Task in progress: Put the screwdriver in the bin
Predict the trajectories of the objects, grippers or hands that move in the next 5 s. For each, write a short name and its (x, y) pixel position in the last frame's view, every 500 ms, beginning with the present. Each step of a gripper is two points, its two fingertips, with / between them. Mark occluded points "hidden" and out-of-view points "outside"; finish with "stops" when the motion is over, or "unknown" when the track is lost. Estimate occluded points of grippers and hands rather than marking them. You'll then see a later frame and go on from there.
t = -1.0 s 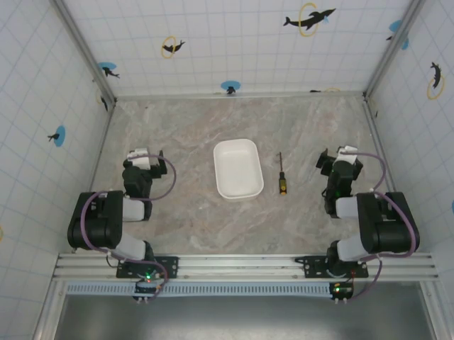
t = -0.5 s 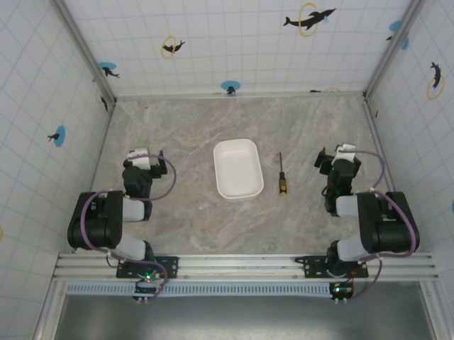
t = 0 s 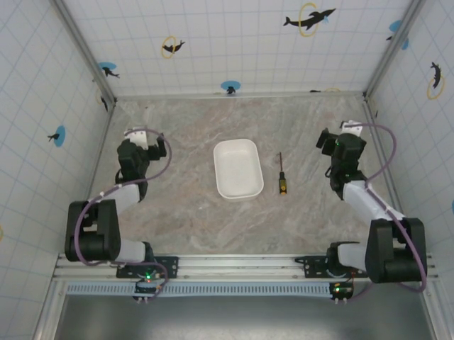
screwdriver with black and yellow handle: (282, 176) (282, 176) (282, 176) (282, 176) (282, 176) (284, 166) (267, 100) (245, 133) (244, 170) (241, 176) (242, 178)
robot's left gripper: (138, 136)/(162, 136) (174, 149)/(194, 149) (183, 168)/(201, 167) (185, 171)/(203, 170) (186, 170)/(204, 170) (185, 171)/(203, 170) (186, 164)/(204, 165) stops
robot's right gripper: (326, 130)/(353, 137) (285, 157)/(309, 161) (276, 179)/(294, 181) (277, 183)/(290, 183) (278, 183)/(285, 183) (281, 171)/(286, 172) (254, 107)/(260, 108) (240, 143)/(246, 143) (240, 178)/(246, 178) (239, 184)/(244, 183) (240, 187)/(246, 187)

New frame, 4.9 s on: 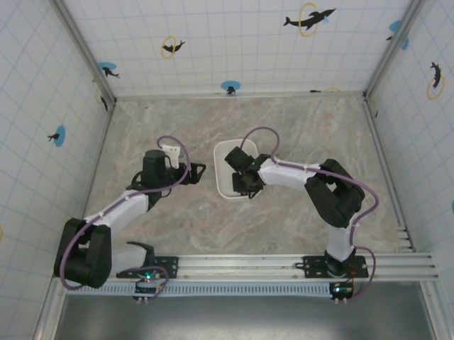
robot's left gripper: (186, 165)/(204, 167) (186, 166)/(205, 167) (183, 163)/(203, 165) (147, 137)/(174, 138) (127, 158)/(153, 155) (133, 157)/(157, 155) (136, 155)/(160, 153) stops
robot's right gripper: (240, 187)/(246, 187) (237, 186)/(247, 185) (235, 178)/(250, 175) (294, 150)/(312, 145) (336, 152)/(354, 156) (332, 152)/(349, 156) (328, 149)/(348, 154) stops

